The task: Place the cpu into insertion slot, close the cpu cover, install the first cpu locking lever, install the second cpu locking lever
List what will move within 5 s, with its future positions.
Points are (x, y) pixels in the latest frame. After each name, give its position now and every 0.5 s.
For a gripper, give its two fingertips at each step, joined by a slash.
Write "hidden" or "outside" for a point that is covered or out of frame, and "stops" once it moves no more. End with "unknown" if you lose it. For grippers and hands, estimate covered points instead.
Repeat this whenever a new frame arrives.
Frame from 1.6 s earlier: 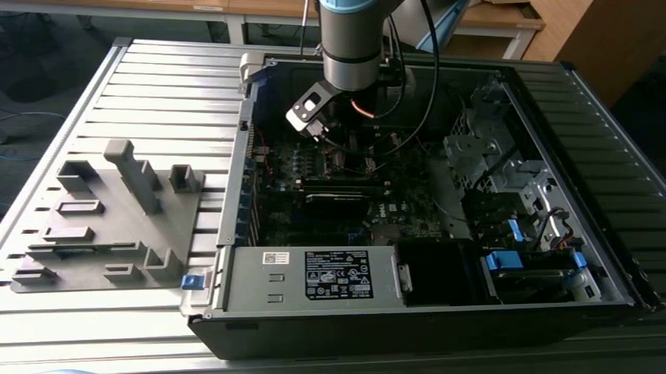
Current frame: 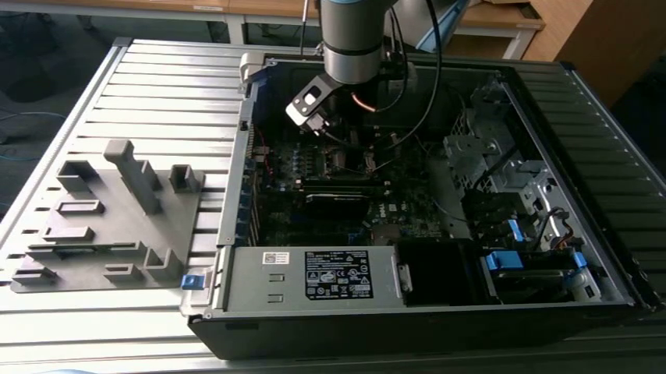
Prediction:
gripper: (354, 166)/(351, 145) (354, 164)/(352, 144) (354, 164)/(352, 143) (354, 164)/(352, 143) (354, 163)/(352, 145) (354, 160)/(353, 149) (353, 155)/(353, 154) stops

